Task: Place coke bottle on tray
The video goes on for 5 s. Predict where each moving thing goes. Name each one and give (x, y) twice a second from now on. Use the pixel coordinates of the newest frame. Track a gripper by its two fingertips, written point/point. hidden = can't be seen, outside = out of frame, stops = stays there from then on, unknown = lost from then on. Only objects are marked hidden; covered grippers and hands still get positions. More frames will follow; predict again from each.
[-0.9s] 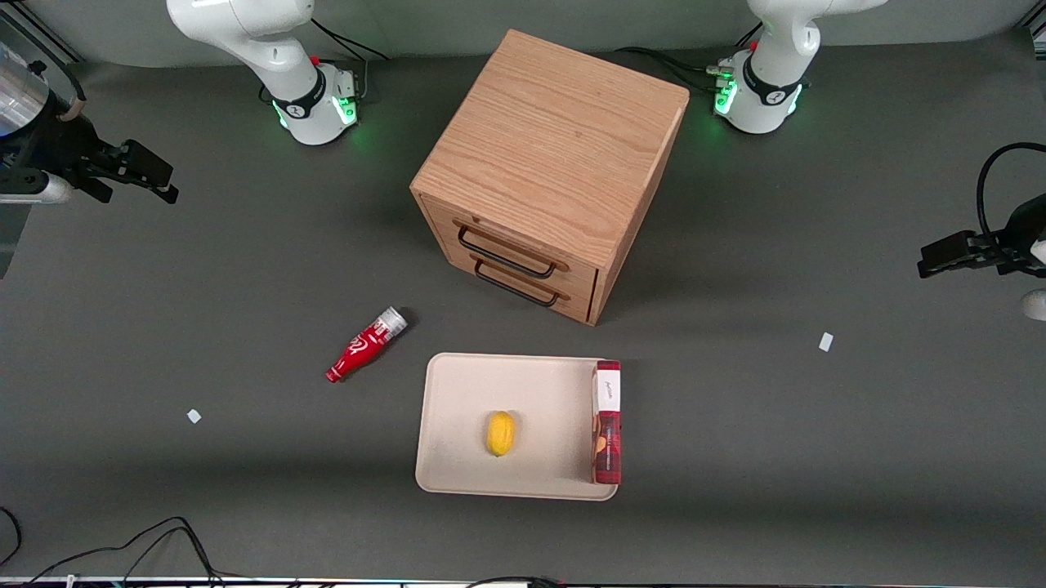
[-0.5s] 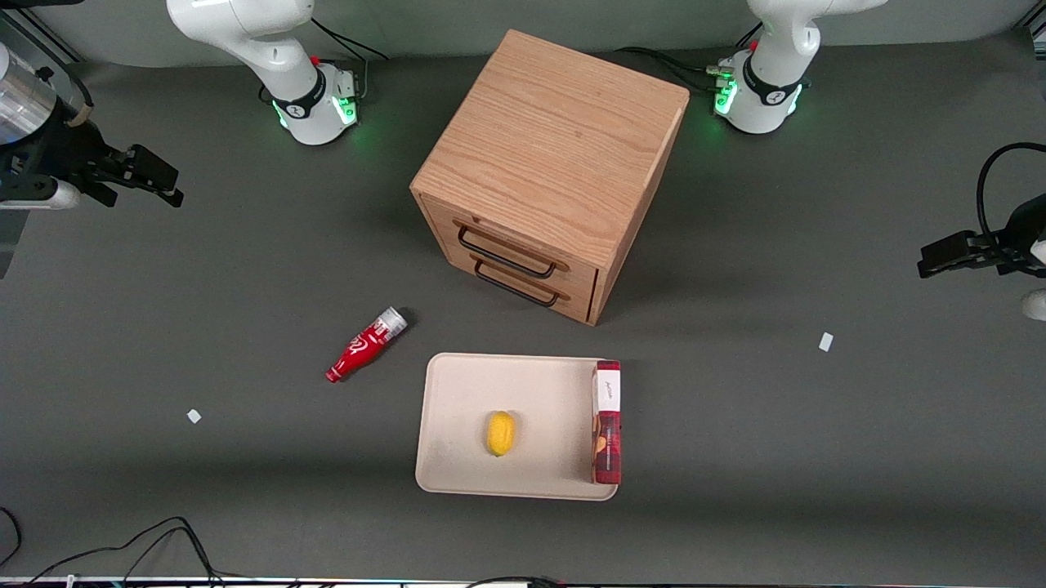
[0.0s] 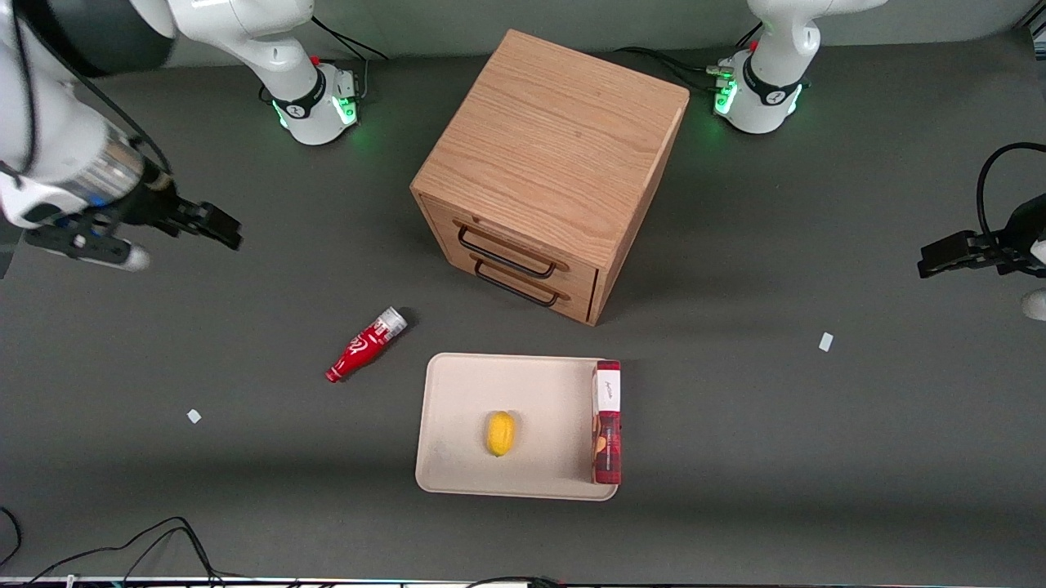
red coke bottle: (368, 343) (368, 343) (368, 343) (368, 343) (368, 343) (369, 346) (365, 353) (349, 365) (314, 388) (357, 420) (400, 434)
gripper: (183, 233)/(238, 245) (284, 296)/(325, 321) (338, 319)/(370, 350) (357, 326)/(385, 356) (362, 327)/(389, 355) (369, 334)/(385, 350) (369, 335)/(385, 351) (352, 349)/(370, 365) (310, 368)/(335, 380) (335, 403)/(367, 402) (396, 436)/(424, 432)

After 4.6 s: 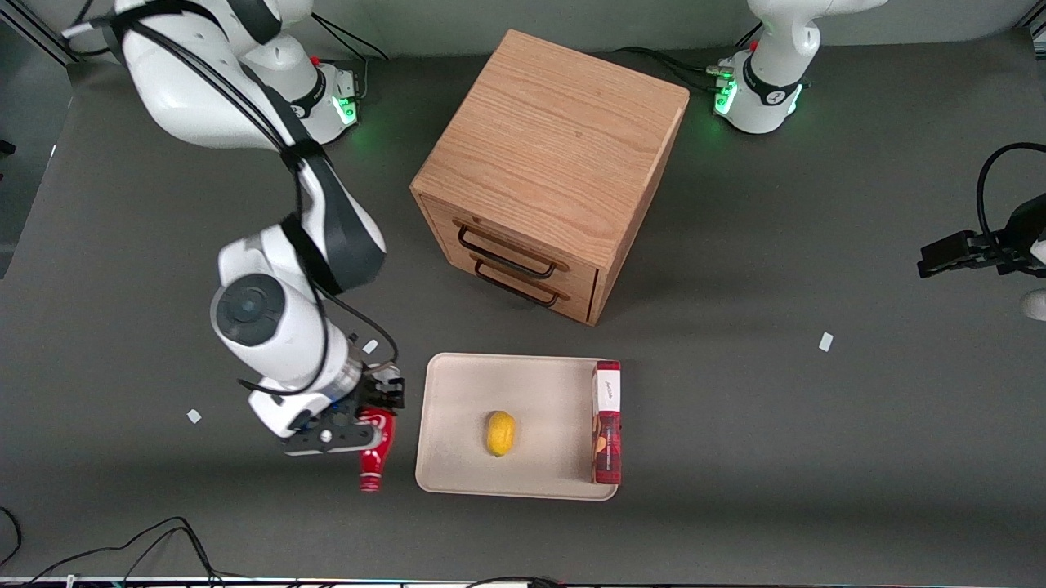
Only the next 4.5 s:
red coke bottle: (378, 430) (409, 435) (439, 441) (446, 435) (452, 434) (462, 434) stops
gripper: (362, 413)/(393, 411) (407, 439)/(434, 436) (429, 430)/(455, 429) (431, 423)/(462, 423) (424, 421)/(468, 421) (413, 426)/(458, 425) (326, 412)/(376, 413) (230, 343)/(284, 347) (165, 246)/(225, 248) (125, 223)/(183, 224)

